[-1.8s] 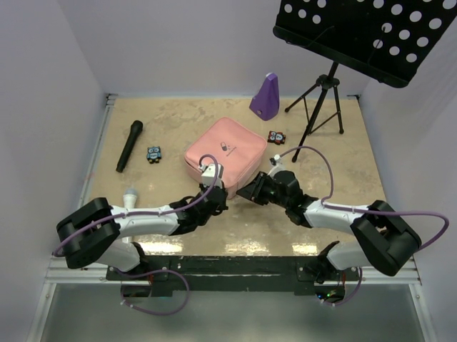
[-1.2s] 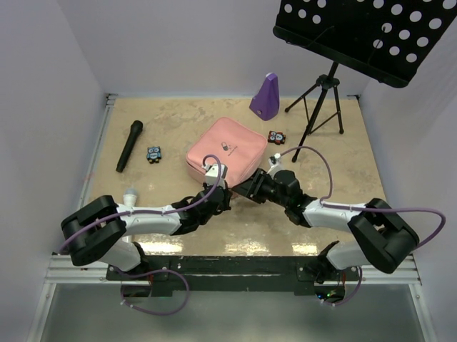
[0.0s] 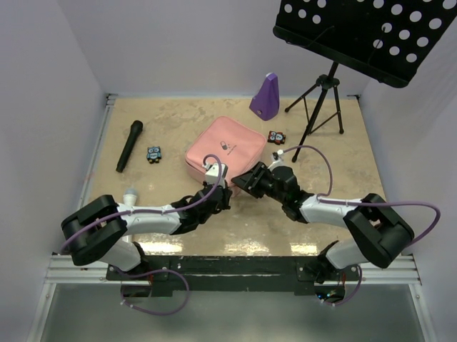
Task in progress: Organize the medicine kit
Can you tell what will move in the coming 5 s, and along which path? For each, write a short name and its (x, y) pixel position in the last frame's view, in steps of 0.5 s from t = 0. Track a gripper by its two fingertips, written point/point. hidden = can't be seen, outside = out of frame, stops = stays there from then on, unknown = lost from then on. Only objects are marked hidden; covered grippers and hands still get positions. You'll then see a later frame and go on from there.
pink zippered medicine case: (226, 155) (226, 155) (226, 155) (217, 157) (208, 160) (207, 160) (206, 159) (199, 161) (193, 164) stops
robot's left gripper: (232, 191)/(232, 191) (233, 191)/(233, 191) (234, 192)/(234, 192) (235, 191)/(235, 191) (233, 193)/(233, 193) (226, 196)/(226, 196) (227, 196)/(227, 196) (226, 195)/(226, 195) (226, 195)/(226, 195) (218, 200)/(218, 200) (204, 200)/(204, 200)
robot's right gripper: (232, 179)/(238, 184) (234, 181)/(241, 187) (236, 182)/(243, 187) (237, 182)/(237, 182) (237, 182)/(237, 182) (241, 180)/(241, 181) (224, 181)/(232, 185) (225, 183)/(226, 184) (225, 183)/(225, 183) (224, 187)/(225, 187) (225, 187)/(226, 187)

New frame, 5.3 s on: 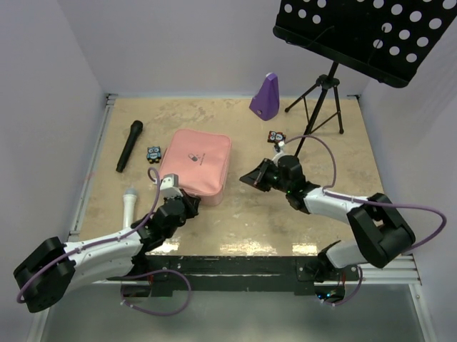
pink zippered medicine case: (196, 165) (196, 163) (202, 161) (203, 161) (199, 164) (199, 165) (201, 166) (201, 166) (203, 163) (206, 161) (202, 162)
robot's left gripper: (198, 198)/(198, 198) (205, 195)/(205, 195) (223, 194)/(223, 194) (228, 193)/(228, 193) (227, 192)/(227, 192) (219, 197)/(219, 197) (208, 203)/(208, 203) (197, 206)/(197, 206) (206, 203)/(206, 203) (228, 197)/(228, 197) (231, 196)/(231, 196)
robot's right gripper: (240, 179)/(240, 179) (224, 191)/(233, 193) (224, 186)/(234, 191) (230, 182)/(234, 184) (231, 181)/(231, 181) (236, 179)/(236, 179) (240, 175)/(240, 175) (255, 163)/(255, 163) (239, 164)/(249, 168) (234, 170)/(244, 175) (233, 168)/(233, 169)

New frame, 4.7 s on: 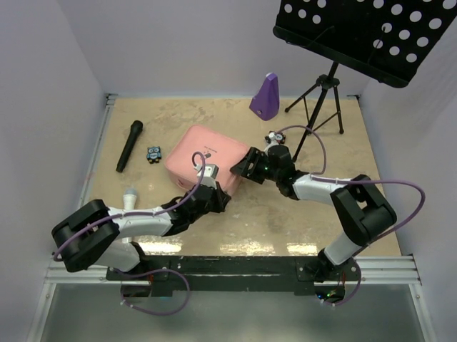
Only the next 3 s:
pink zippered medicine case: (207, 160) (199, 164) (195, 166) stops
robot's left gripper: (230, 197)/(230, 197) (231, 196)/(231, 196) (222, 201)/(222, 201) (211, 205)/(211, 205) (204, 205)/(204, 205) (183, 216)/(198, 212) (176, 191)/(196, 188)
robot's right gripper: (231, 169)/(242, 174) (232, 168)/(232, 168) (230, 171)/(230, 171) (229, 172)/(229, 172) (228, 172)/(228, 172) (231, 164)/(240, 166) (247, 153)/(260, 152)

